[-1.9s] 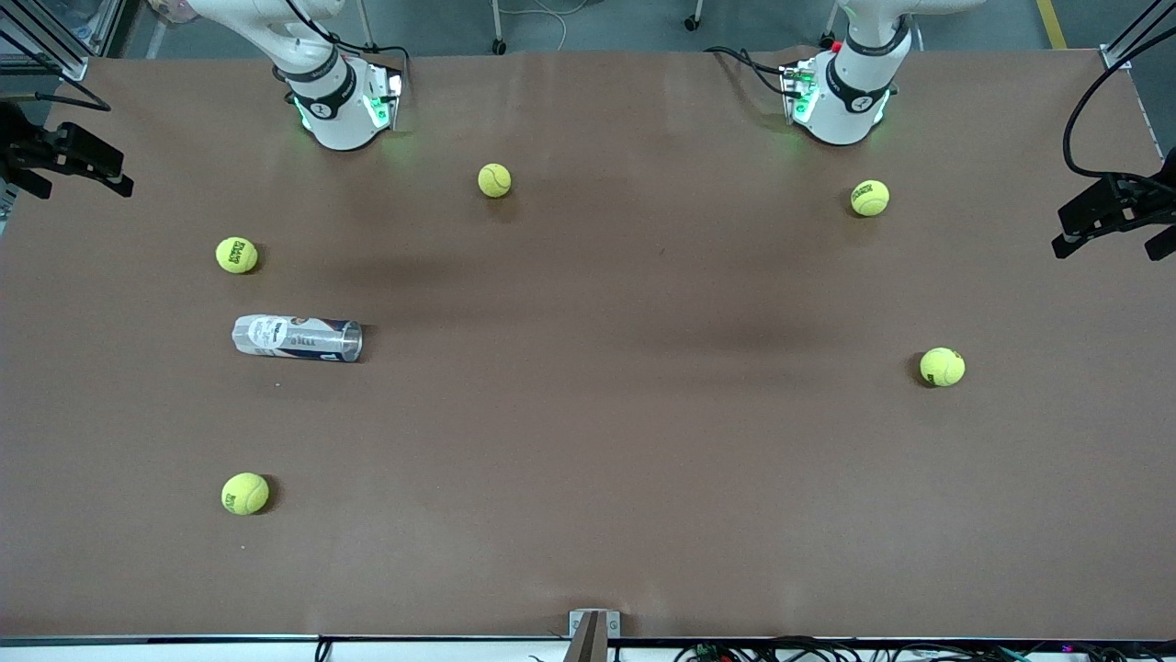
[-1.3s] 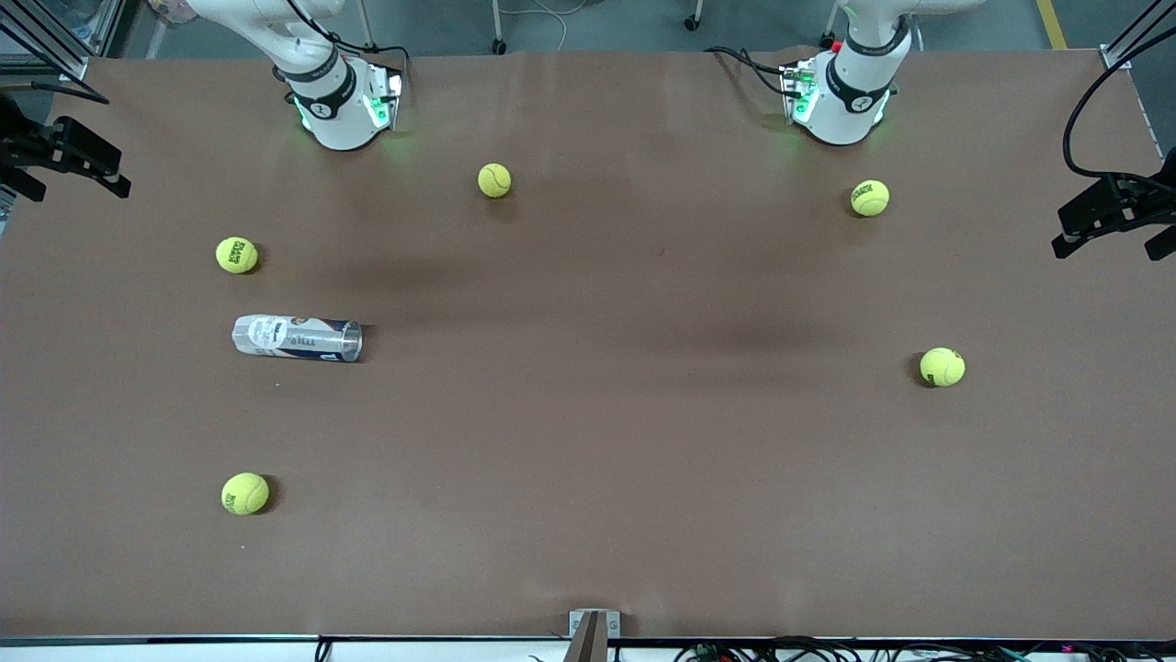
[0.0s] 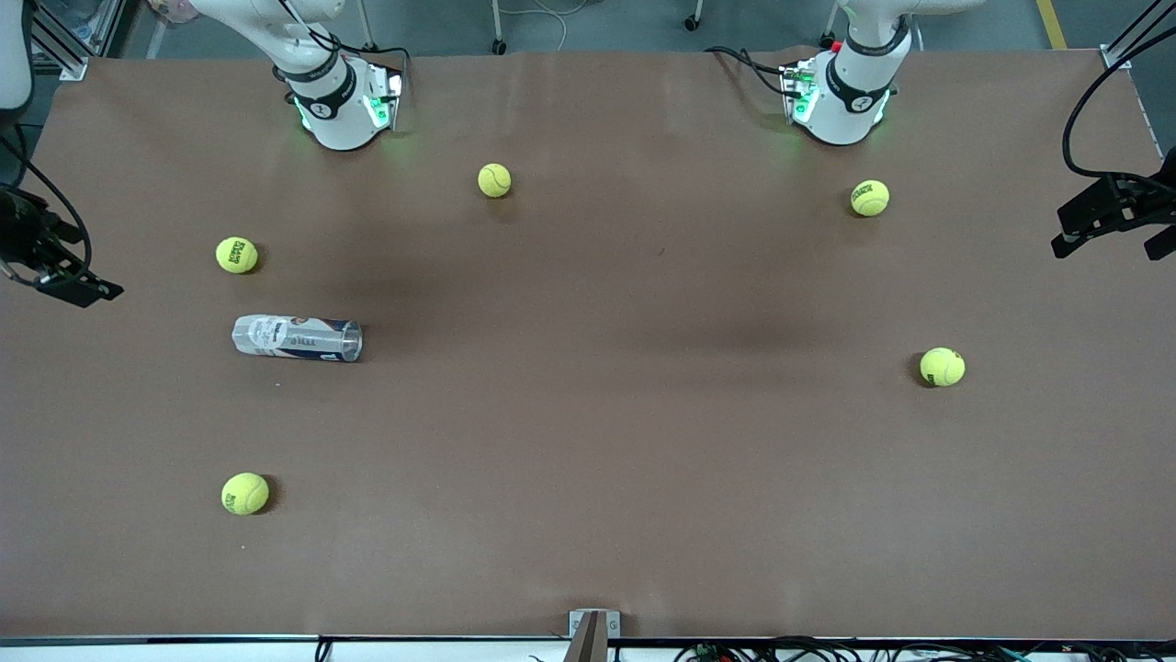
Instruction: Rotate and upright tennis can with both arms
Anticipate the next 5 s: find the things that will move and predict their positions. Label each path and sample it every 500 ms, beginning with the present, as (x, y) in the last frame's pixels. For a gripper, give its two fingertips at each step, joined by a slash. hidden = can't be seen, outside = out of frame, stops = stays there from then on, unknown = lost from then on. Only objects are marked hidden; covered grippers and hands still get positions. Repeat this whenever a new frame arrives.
clear tennis ball can: (298, 338) (298, 338) (298, 338) (298, 338) (298, 338) (299, 336) (309, 334) (324, 333) (405, 335) (497, 338) (546, 347)
robot's right gripper: (81, 240)/(115, 291) (164, 256)/(168, 317) (225, 276)/(222, 331) (274, 308)/(269, 358) (288, 316)/(283, 364) (298, 311)/(293, 355) (298, 316)/(296, 349) (315, 316)/(316, 348) (383, 322)/(385, 356) (488, 324)/(493, 356) (554, 333)/(558, 363)

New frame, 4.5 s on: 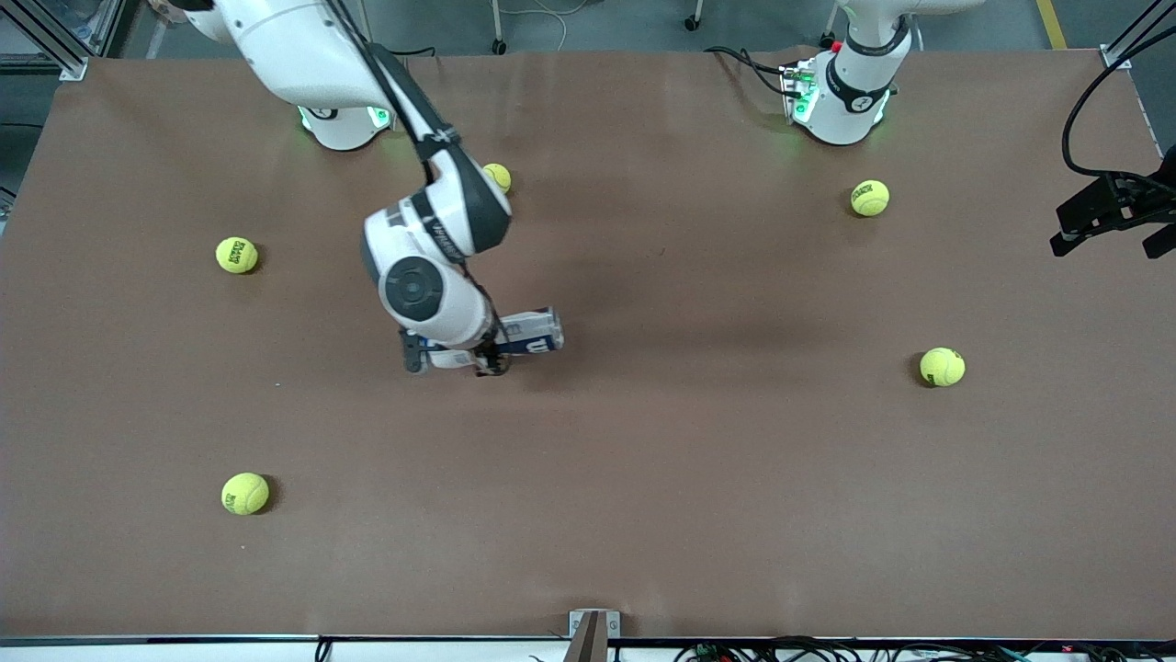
clear tennis ball can: (498, 338) (547, 347) (584, 354) (600, 356) (603, 358) (604, 368) (605, 367) (605, 366) (604, 365) (603, 369) (612, 374)
robot's left gripper: (1057, 250)/(1144, 251) (1057, 250)/(1144, 251) (1056, 250)/(1143, 251) (981, 270)/(1058, 274) (863, 297)/(918, 301) (787, 319)/(825, 317) (720, 346)/(741, 342) (674, 358)/(689, 354) (655, 368)/(667, 365) (638, 371)/(647, 369) (642, 379)/(643, 379)
robot's right gripper: (489, 324)/(493, 356) (554, 333)/(558, 363) (584, 343)/(588, 372) (597, 343)/(600, 373) (601, 334)/(606, 378) (594, 321)/(601, 369) (504, 351)/(532, 398) (321, 378)/(371, 409) (134, 361)/(197, 368) (67, 347)/(134, 352) (56, 343)/(126, 347)

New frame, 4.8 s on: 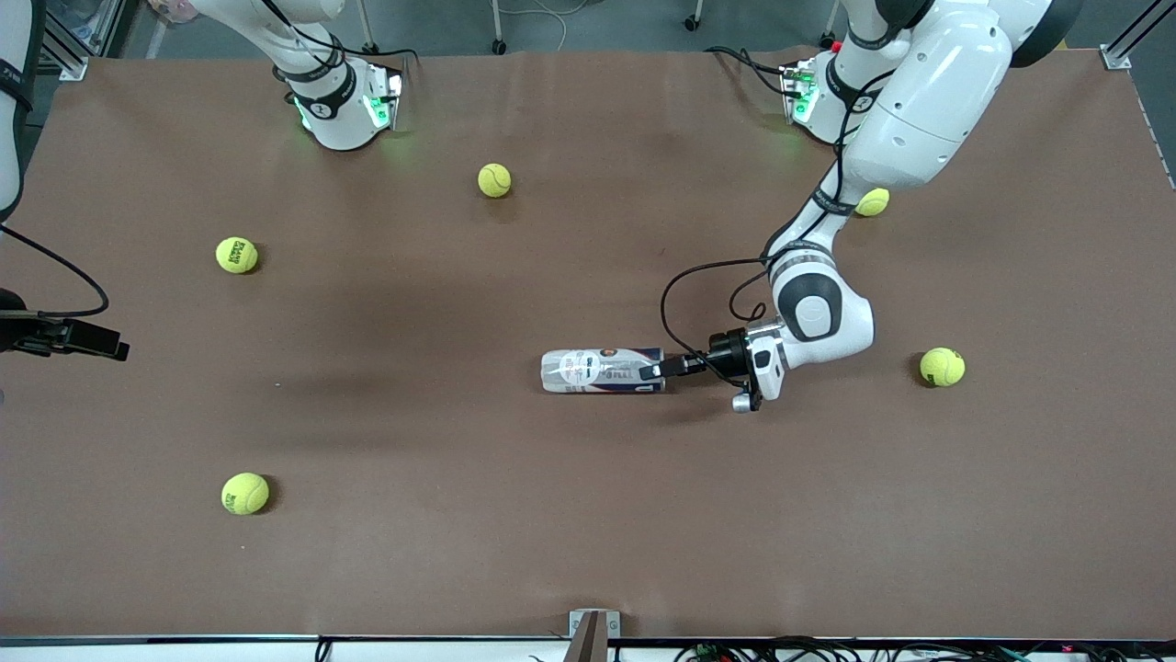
clear tennis ball can: (603, 371) (633, 378) (647, 363) (623, 319) (609, 290) (612, 283) (620, 283) stops
robot's left gripper: (641, 375)/(642, 375) (657, 387)/(659, 386) (659, 374)/(661, 374) (611, 328)/(614, 327) (586, 278)/(589, 278) (580, 280)/(589, 278) (560, 284)/(598, 275) (595, 292)/(656, 272) (754, 346)/(822, 322) (906, 345)/(985, 326) (1031, 304)/(1116, 300)
robot's right gripper: (52, 349)/(122, 353) (60, 319)/(133, 320) (53, 270)/(126, 271) (45, 224)/(120, 225) (41, 208)/(116, 208) (30, 209)/(109, 209) (32, 210)/(110, 209) stops

